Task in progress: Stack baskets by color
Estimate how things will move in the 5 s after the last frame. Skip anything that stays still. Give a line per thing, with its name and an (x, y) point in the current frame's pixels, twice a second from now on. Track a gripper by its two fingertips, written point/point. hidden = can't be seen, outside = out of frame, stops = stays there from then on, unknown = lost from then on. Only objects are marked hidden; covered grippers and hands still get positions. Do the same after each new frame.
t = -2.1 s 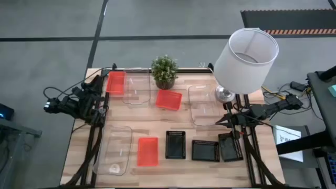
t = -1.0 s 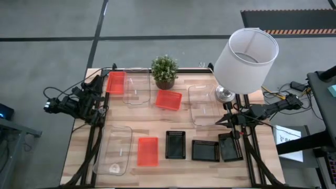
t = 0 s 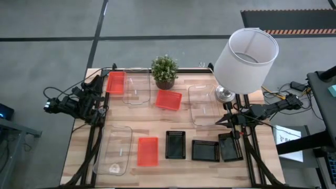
robot's left gripper: (101, 76)/(103, 78) (101, 76)/(103, 78) (101, 76)/(103, 78) (101, 76)/(103, 78) (110, 92)/(111, 96) (117, 100)/(117, 104) (123, 104)/(122, 108) (135, 106)/(134, 110) (150, 111)/(150, 115) (159, 112)/(160, 116) (166, 120)/(166, 124)
robot's right gripper: (214, 125)/(214, 125) (214, 124)/(214, 124) (214, 123)/(214, 123) (214, 123)/(214, 123) (213, 117)/(213, 117) (214, 112)/(214, 112) (204, 114)/(204, 114) (192, 118)/(192, 118) (188, 121)/(188, 121) (190, 121)/(190, 121) (192, 126)/(192, 126)

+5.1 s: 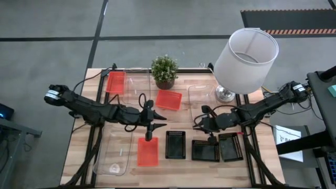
black plastic basket: (230, 147) (230, 147) (230, 147) (230, 147) (230, 147) (230, 147) (230, 146) (230, 145) (232, 142) (230, 140) (214, 144)
robot's right gripper: (193, 129)/(193, 128) (201, 144)/(200, 138) (217, 155)/(220, 150) (222, 160)/(226, 157) (224, 159)/(227, 157) (224, 158)/(227, 156) (224, 158)/(228, 155) (224, 156)/(226, 154) (226, 156)/(226, 156) (234, 150)/(234, 150) (222, 157)/(222, 156)

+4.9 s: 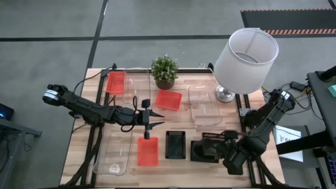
black plastic basket: (216, 144) (209, 147) (205, 148) (205, 148) (205, 151) stops
robot's left gripper: (165, 117)/(165, 122) (163, 116)/(163, 120) (163, 115)/(163, 120) (163, 115)/(163, 120) (163, 115)/(163, 120) (163, 116)/(163, 120) (163, 112)/(164, 117) (170, 119)/(170, 123) (163, 141)/(164, 144) (138, 155)/(142, 156) (130, 157)/(134, 159)
robot's right gripper: (225, 156)/(225, 156) (216, 158)/(216, 158) (215, 160)/(215, 160) (213, 160)/(213, 160) (212, 161)/(212, 157) (200, 148)/(200, 148) (201, 137)/(201, 137) (210, 128)/(210, 128) (216, 121)/(216, 121) (216, 121)/(216, 121) (214, 117)/(214, 117)

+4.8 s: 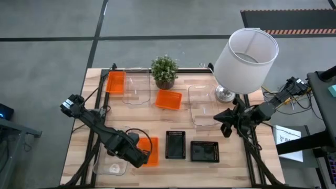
clear plastic bin with label: (113, 150) (113, 150) (113, 150) (113, 150) (113, 150) (112, 148) (108, 146) (105, 143) (113, 132) (121, 108) (124, 85)
robot's left gripper: (132, 158)/(136, 159) (128, 155)/(134, 158) (125, 152)/(133, 155) (126, 151)/(131, 153) (130, 151)/(131, 151) (130, 151)/(130, 151) (125, 146)/(125, 146) (123, 143)/(123, 143) (130, 136)/(130, 136) (140, 115)/(140, 115) (139, 90)/(139, 90)
robot's right gripper: (214, 117)/(214, 117) (213, 114)/(213, 114) (213, 114)/(213, 114) (213, 114)/(213, 114) (213, 114)/(213, 114) (213, 114)/(213, 114) (213, 114)/(213, 114) (213, 114)/(213, 114) (213, 113)/(213, 113) (215, 108)/(215, 108) (218, 106)/(218, 106)

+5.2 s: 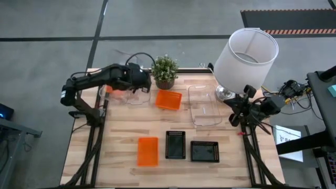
clear plastic bin with label: (123, 78) (128, 72) (132, 77) (132, 79) (132, 80) (132, 82) stops
robot's left gripper: (136, 80)/(136, 80) (132, 70)/(132, 70) (142, 75)/(142, 75) (144, 76)/(144, 76) (143, 77)/(143, 77) (144, 80)/(144, 80) (144, 82)/(144, 82) stops
robot's right gripper: (218, 106)/(218, 106) (218, 106)/(218, 106) (220, 104)/(220, 104) (224, 102)/(224, 102) stops

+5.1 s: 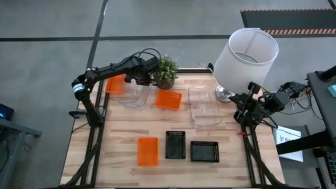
robot's left gripper: (146, 84)/(146, 84) (144, 87)/(144, 87) (144, 86)/(147, 87) (147, 81)/(151, 85) (152, 121)/(152, 128) (136, 108)/(137, 115) (134, 106)/(135, 113) (141, 107)/(143, 113) (162, 98)/(164, 104) (178, 105)/(179, 110) (180, 102)/(182, 107)
robot's right gripper: (223, 102)/(223, 102) (223, 102)/(223, 102) (223, 101)/(223, 101) (223, 100)/(223, 100) (215, 110)/(215, 110) (203, 116)/(203, 116) (193, 111)/(193, 111) (188, 108)/(188, 108) (190, 106)/(190, 106) (196, 103)/(196, 103) (199, 103)/(199, 103)

